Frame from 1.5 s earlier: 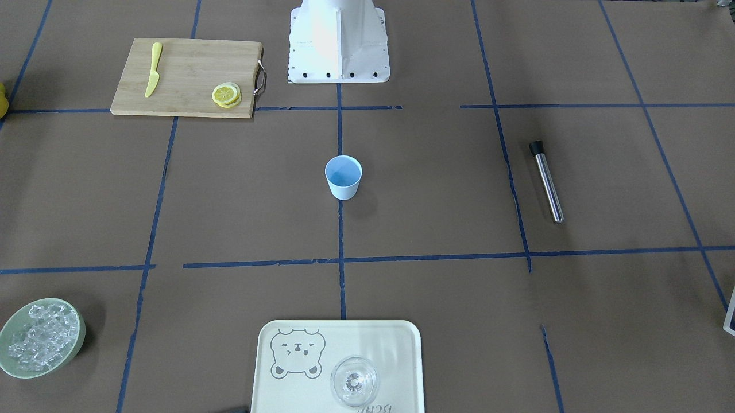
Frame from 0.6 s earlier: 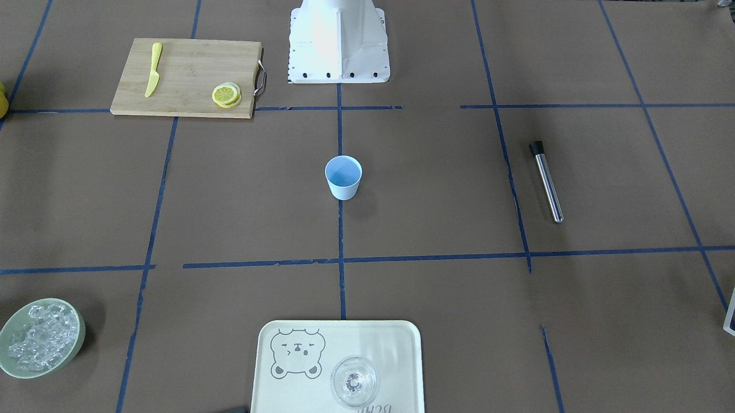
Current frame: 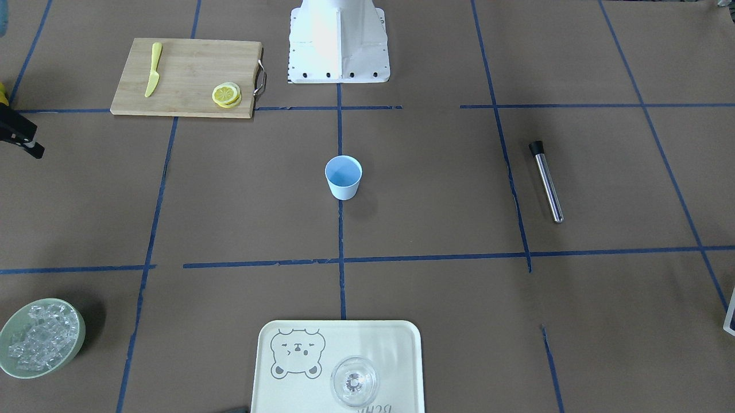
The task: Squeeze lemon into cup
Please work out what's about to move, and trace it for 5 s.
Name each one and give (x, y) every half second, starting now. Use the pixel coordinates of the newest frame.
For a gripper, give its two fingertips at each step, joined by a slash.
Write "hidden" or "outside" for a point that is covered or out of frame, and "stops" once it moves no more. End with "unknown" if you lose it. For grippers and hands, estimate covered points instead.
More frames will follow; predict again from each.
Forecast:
robot's left gripper: outside outside (728, 185)/(681, 175) (678, 188)/(634, 179) (645, 190)/(603, 181) (623, 190)/(581, 182) stops
robot's right gripper: (37, 154)/outside (118, 130)/(72, 133) (184, 108)/(142, 108) (228, 92)/(190, 92) (241, 88)/(205, 88) (243, 96)/(209, 96) (243, 97)/(209, 97) (242, 97)/(210, 97) (239, 99)/(215, 99) (238, 96)/(216, 97) (229, 92)/(213, 93)

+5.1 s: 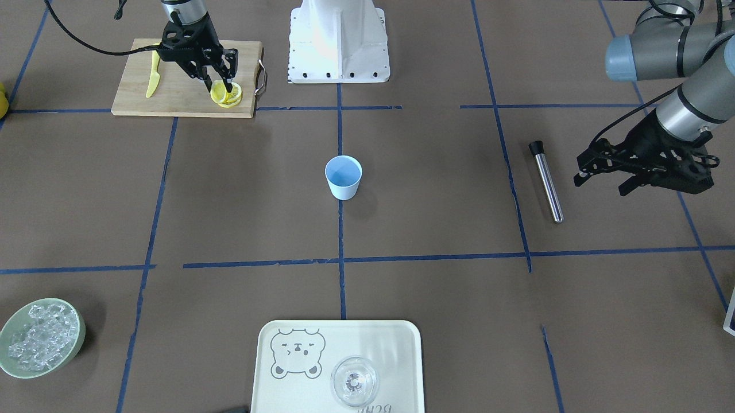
lemon slice: (218, 91) (221, 91) (237, 98) (279, 118) (320, 137) (335, 151) (345, 164) (345, 169) (344, 175) stops
robot's left gripper: (618, 192)/(577, 183) (618, 192)/(576, 183) (617, 194)/(576, 184) (617, 196)/(575, 186) (616, 197)/(575, 188) (616, 199)/(574, 190) (615, 200)/(574, 190) (615, 200)/(574, 191) (615, 201)/(573, 192) (596, 204)/(557, 199) (588, 202)/(550, 201)
robot's right gripper: (229, 91)/(213, 91) (228, 91)/(210, 91) (246, 94)/(228, 94) (295, 111)/(274, 109) (334, 138)/(312, 136) (357, 159)/(334, 157) (358, 169)/(336, 166) (358, 169)/(333, 165) (364, 167)/(327, 162) (343, 168)/(300, 163) (271, 171)/(222, 169)

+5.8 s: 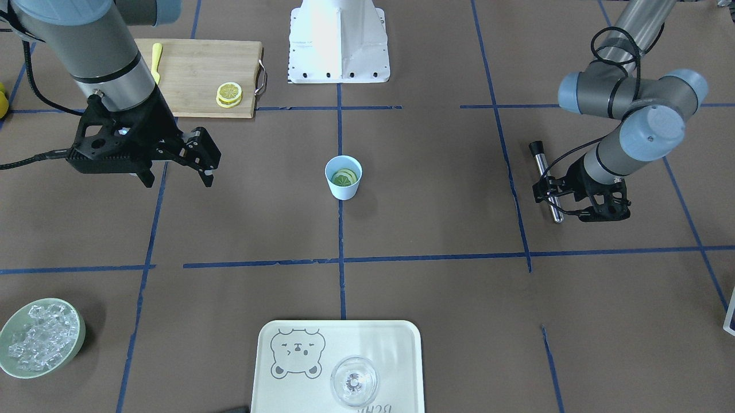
steel muddler with black tip: (547, 181) (547, 181) (547, 181) (547, 180) (551, 184) (560, 196) (562, 206) (544, 202) (516, 192) (485, 175) (454, 157)
robot's left gripper: (573, 198)/(537, 199) (567, 199)/(540, 200) (566, 200)/(541, 200) (557, 200)/(545, 200) (557, 194)/(546, 193) (576, 210)/(563, 210) (575, 219)/(560, 219) (570, 214)/(553, 212) (535, 199)/(516, 191) (512, 179)/(493, 168) (480, 152)/(463, 139)
robot's right gripper: (208, 183)/(154, 184) (207, 182)/(153, 183) (207, 182)/(153, 183) (207, 180)/(152, 181) (203, 178)/(148, 179) (140, 182)/(84, 182) (49, 184)/outside outside outside outside outside

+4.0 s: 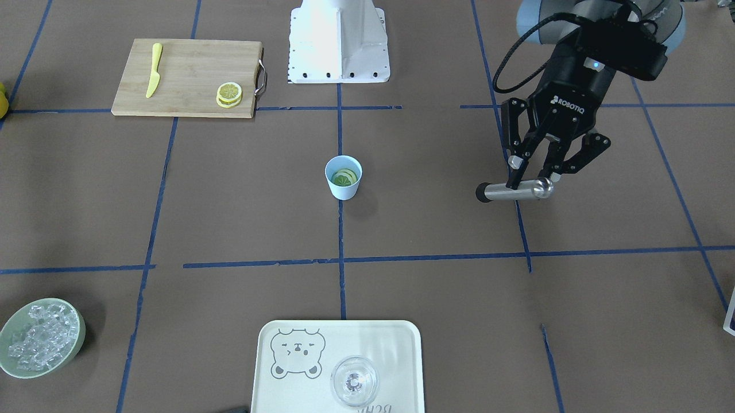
steel muddler with black tip: (514, 192) (483, 174) (452, 156) (422, 143) (394, 134) (365, 126) (358, 137) (350, 147) (343, 158) stops
robot's left gripper: (534, 198)/(515, 190) (510, 178)/(491, 167) (478, 152)/(461, 139) (436, 139)/(419, 129) (393, 121)/(377, 113) (375, 123)/(360, 116) (361, 138)/(347, 131) (355, 147)/(341, 141) (348, 155)/(335, 149) stops

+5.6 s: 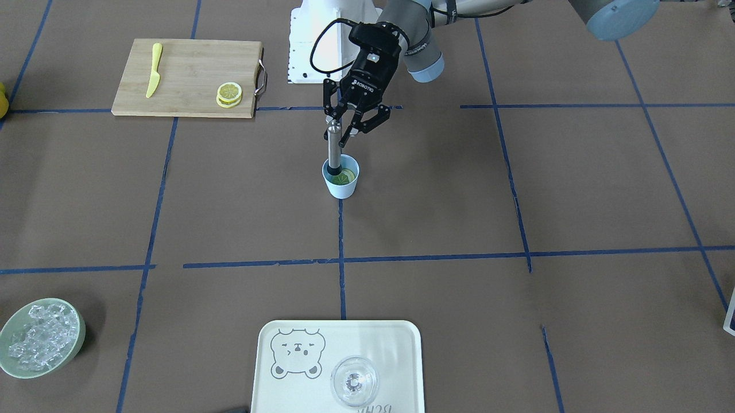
steel muddler with black tip: (334, 149) (350, 136) (366, 123) (393, 115) (429, 112) (465, 109) (509, 110) (554, 113) (581, 116) (609, 119) (604, 136)
robot's left gripper: (339, 145)/(326, 139) (334, 112)/(320, 105) (360, 100)/(344, 92) (409, 112)/(393, 104) (463, 119)/(449, 111) (487, 109)/(474, 102) (511, 110)/(498, 101) (574, 118)/(563, 109) (605, 123)/(594, 115) (622, 132)/(610, 126) (615, 153)/(602, 150)

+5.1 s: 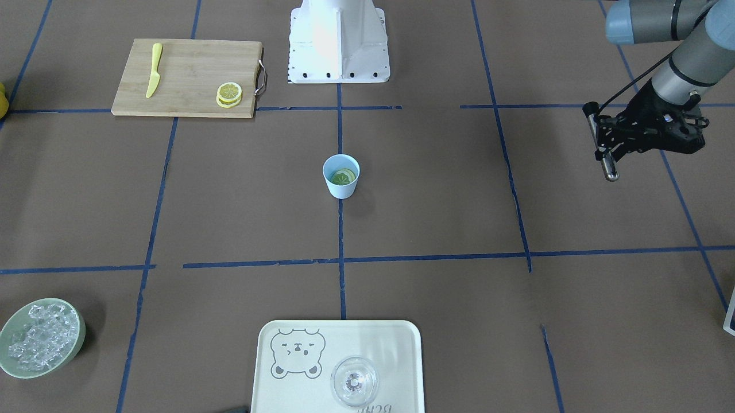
steel muddler with black tip: (601, 141) (595, 153) (581, 163) (566, 170) stops
robot's left gripper: (610, 160)/(598, 158) (607, 174)/(595, 174) (586, 184)/(575, 185) (573, 188)/(561, 188) (584, 187)/(553, 186) (595, 185)/(557, 182) (660, 189)/(615, 182) outside/(724, 173) outside outside outside

